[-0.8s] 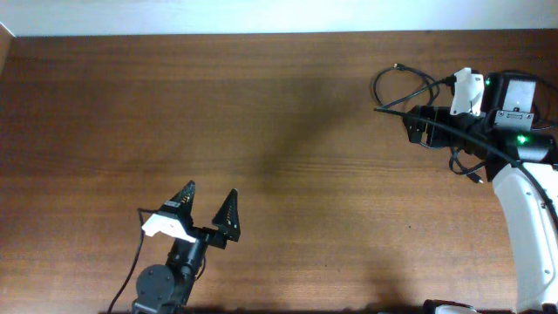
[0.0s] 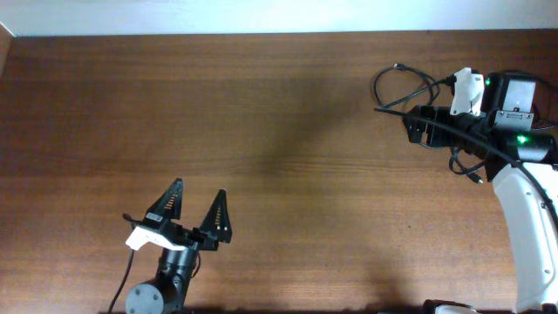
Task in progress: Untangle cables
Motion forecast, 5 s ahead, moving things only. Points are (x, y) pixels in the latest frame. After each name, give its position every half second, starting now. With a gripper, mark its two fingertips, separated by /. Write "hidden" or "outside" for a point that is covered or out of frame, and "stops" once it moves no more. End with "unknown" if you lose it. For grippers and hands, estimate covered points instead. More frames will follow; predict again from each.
robot's left gripper: (181, 178)/(222, 189) (179, 194)/(219, 192) (177, 194)/(218, 192) (162, 192)/(208, 191) (157, 192)/(203, 191) (142, 195)/(189, 189) stops
robot's right gripper: (405, 118)/(447, 119) (405, 118)/(447, 119) (405, 118)/(447, 119) (405, 118)/(447, 119) (405, 118)/(447, 119) (405, 118)/(447, 119) (405, 118)/(447, 119) (405, 118)/(447, 119) (409, 123)/(452, 125) (407, 154)/(451, 155) (407, 165)/(450, 167)

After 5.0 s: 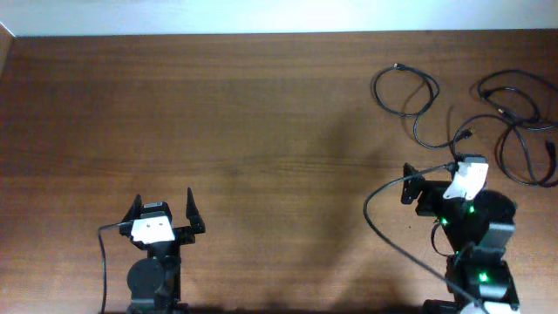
robot's right gripper: (407, 165)/(450, 167) (408, 174)/(453, 172) (412, 179)/(459, 175) (408, 183)/(454, 180) (401, 190)/(445, 186) stops

